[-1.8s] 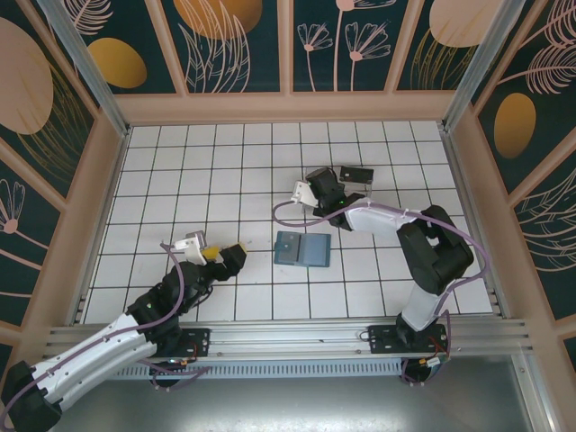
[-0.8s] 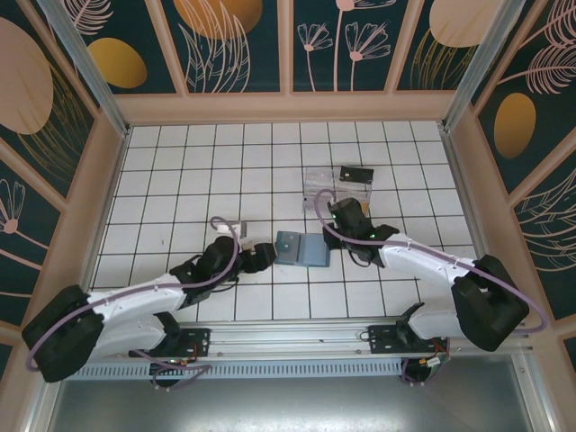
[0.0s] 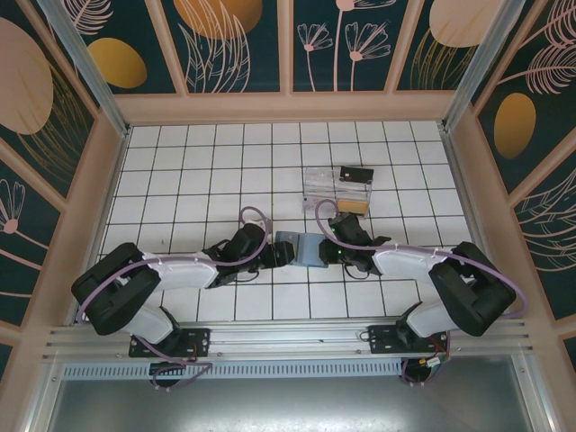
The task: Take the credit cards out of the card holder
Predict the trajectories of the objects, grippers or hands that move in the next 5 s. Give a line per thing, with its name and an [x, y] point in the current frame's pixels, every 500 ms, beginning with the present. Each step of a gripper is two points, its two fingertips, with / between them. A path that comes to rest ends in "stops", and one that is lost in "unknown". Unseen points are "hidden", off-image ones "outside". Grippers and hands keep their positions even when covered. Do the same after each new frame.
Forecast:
robot's left gripper: [275, 251]/[292, 248] [278, 252]/[295, 249] [283, 251]/[300, 249] [283, 249]/[300, 246] [276, 250]/[294, 246] [279, 251]/[296, 248] [281, 250]/[298, 247] [283, 251]/[300, 248] [285, 250]/[306, 247] stops

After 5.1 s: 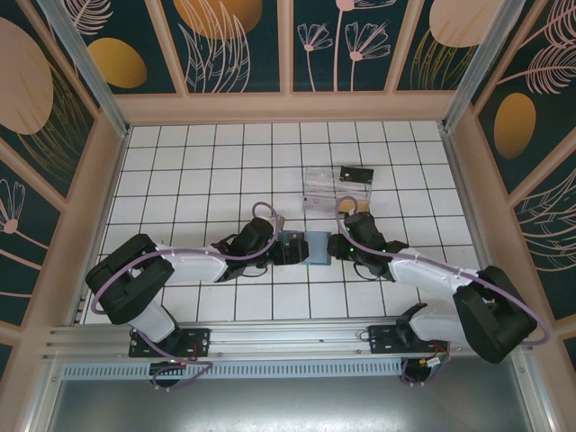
robot's left gripper: [284, 249]/[308, 246] [284, 246]/[308, 244] [281, 245]/[306, 243] [283, 241]/[294, 241] [298, 249]/[305, 248] [316, 252]/[323, 252] [297, 234]/[304, 234] [285, 242]/[285, 242] stops
robot's right gripper: [331, 245]/[340, 245] [329, 243]/[338, 243] [329, 243]/[337, 243] [312, 232]/[317, 232] [310, 222]/[315, 223] [321, 225]/[326, 226] [314, 231]/[319, 232] [302, 239]/[305, 240] [302, 245]/[304, 246] stops

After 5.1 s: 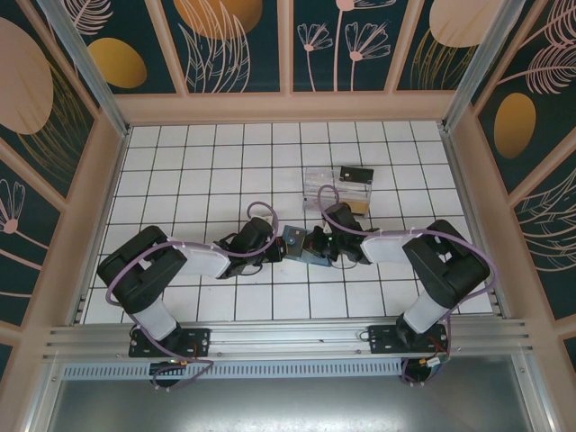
black credit card: [295, 242] [310, 241] [324, 240] [328, 224] hidden hidden hidden hidden hidden hidden [356, 176]
robot's left gripper: [284, 245]/[285, 244] [285, 243]/[285, 242] [284, 243]/[285, 242] [270, 224]/[292, 221] [242, 230]/[267, 228] [227, 235]/[250, 234] [224, 236]/[248, 234] [223, 236]/[247, 234] [223, 237]/[247, 235] [223, 237]/[248, 235] [218, 237]/[244, 233]
robot's right gripper: [304, 247]/[304, 247] [313, 248]/[313, 248] [331, 244]/[332, 245] [331, 220]/[331, 220] [336, 196]/[336, 195] [352, 184]/[353, 183] [357, 181]/[357, 180] [359, 182]/[359, 181] [357, 181]/[358, 174] [359, 175]/[360, 165] [360, 161]/[375, 146]

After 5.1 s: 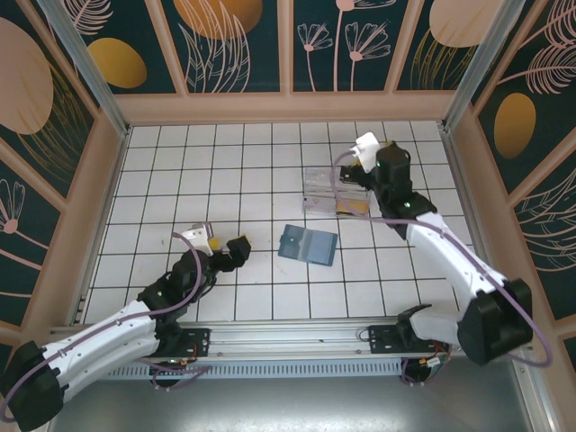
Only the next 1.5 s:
robot's left gripper: [216, 238]/[242, 233] [205, 227]/[235, 216] [157, 198]/[189, 182] [131, 209]/[160, 191]
robot's right gripper: [361, 163]/[384, 147] [375, 199]/[409, 197] [402, 197]/[434, 205] [390, 200]/[421, 203]

